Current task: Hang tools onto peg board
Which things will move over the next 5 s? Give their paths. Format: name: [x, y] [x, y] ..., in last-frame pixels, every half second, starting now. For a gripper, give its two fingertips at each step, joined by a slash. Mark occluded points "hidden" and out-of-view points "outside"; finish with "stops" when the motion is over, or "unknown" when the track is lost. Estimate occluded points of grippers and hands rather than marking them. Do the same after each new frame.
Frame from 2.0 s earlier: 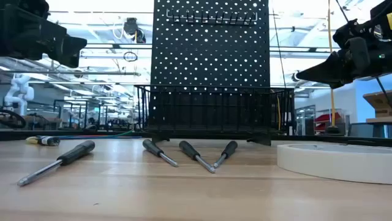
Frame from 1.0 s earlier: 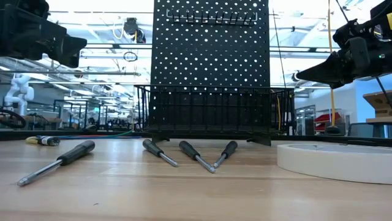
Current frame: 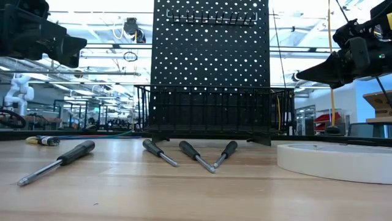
robot's left gripper: [84, 43]/[64, 33] [85, 43]/[64, 33] [85, 43]/[64, 33] [85, 43]/[64, 33] [85, 43]/[64, 33] [85, 43]/[64, 33] [85, 42]/[64, 33] [84, 2]/outside outside [89, 3]/outside [100, 2]/outside
robot's right gripper: [296, 74]/[296, 74] [296, 75]/[296, 75] [296, 75]/[296, 75] [296, 74]/[296, 74] [296, 74]/[296, 74] [296, 75]/[296, 75] [296, 74]/[296, 74] [295, 65]/[295, 65] [294, 51]/[294, 51] [294, 36]/[293, 40] [282, 28]/[281, 34]

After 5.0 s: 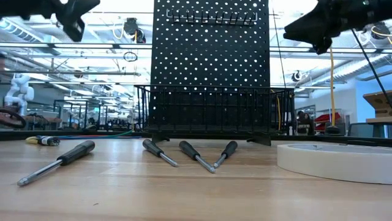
robot's left gripper: [100, 2]/outside outside outside [122, 4]/[122, 3] [137, 5]/[136, 5] [133, 9]/[132, 8] [134, 14]/[133, 13] [134, 14]/[133, 13] [134, 14]/[133, 13] [134, 14]/[133, 13] [135, 8]/[134, 8]
robot's right gripper: [282, 28]/[281, 34] outside/[276, 4] outside/[314, 16] [333, 63]/[331, 71] [357, 70]/[359, 77] [361, 74]/[367, 84] [375, 103]/[376, 107] outside outside outside [364, 64]/[362, 71]

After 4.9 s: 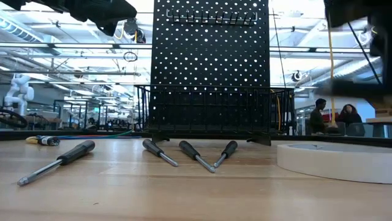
black utility knife: [379, 93] [343, 39] [269, 40] [245, 51] [230, 69] [230, 84] [232, 89] [230, 110] [232, 122] stops
robot's left gripper: [134, 12]/[133, 11] outside [137, 7]/[137, 6] [137, 7]/[137, 6] [137, 6]/[137, 6] [137, 8]/[136, 8] [134, 5]/[134, 4] [133, 3]/[132, 2] [131, 2]/[130, 1] [131, 1]/[130, 0] [138, 5]/[135, 0]
robot's right gripper: [384, 86]/[383, 92] [337, 33]/[333, 42] [263, 39]/[261, 42] [234, 37]/[233, 38] [228, 73]/[227, 71] [230, 88]/[229, 84] [232, 89]/[231, 84] [232, 89]/[230, 84] [232, 84]/[230, 79] [283, 50]/[279, 63] outside

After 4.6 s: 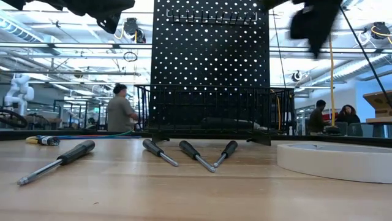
robot's left gripper: [131, 1]/[131, 1] [144, 12]/[138, 4] [157, 6]/outside [158, 7]/outside [158, 7]/outside [158, 7]/outside [158, 7]/outside [158, 7]/outside [159, 10]/outside outside [154, 1]/outside
robot's right gripper: [324, 39]/[317, 57] outside outside outside outside outside outside outside outside [247, 50]/[248, 48] [207, 56]/[209, 54]

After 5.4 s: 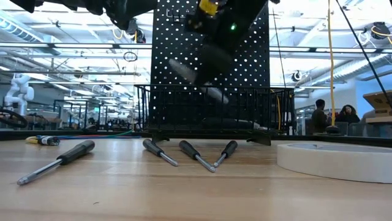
gray utility knife: [198, 81] [178, 118] [171, 121] stops
roll of masking tape: [349, 163] [349, 163] [349, 163] [349, 163] [349, 163] [349, 163] [349, 163] [349, 163] [343, 148] [273, 84] [215, 44]
robot's left gripper: [154, 2]/outside [153, 7]/outside [153, 7]/outside [150, 11]/outside [137, 19]/[120, 1] [135, 26]/[118, 9] stops
robot's right gripper: [195, 85]/[197, 81] [192, 94]/[197, 84] [193, 60]/[200, 55] [186, 29]/[193, 48] [248, 82]/[248, 91] [320, 118]/[314, 114] [315, 141]/[311, 136] [318, 159]/[315, 152] [319, 155]/[319, 155] [260, 90]/[260, 90] [221, 38]/[223, 37]

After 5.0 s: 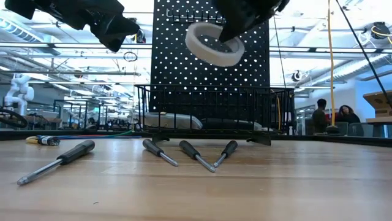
roll of masking tape: [215, 44] [242, 72] [247, 85] [253, 97] [257, 107] stops
robot's left gripper: [136, 27]/[120, 10] [134, 32]/[118, 15] [133, 35]/[117, 19] [133, 35]/[117, 18] [133, 34]/[118, 18] outside outside outside outside outside outside
robot's right gripper: [221, 38]/[223, 37] [248, 62]/[250, 60] [258, 73]/[261, 69] [258, 76]/[263, 69] [253, 59]/[258, 52] [244, 30]/[250, 28] [226, 18]/[227, 23] outside outside outside outside

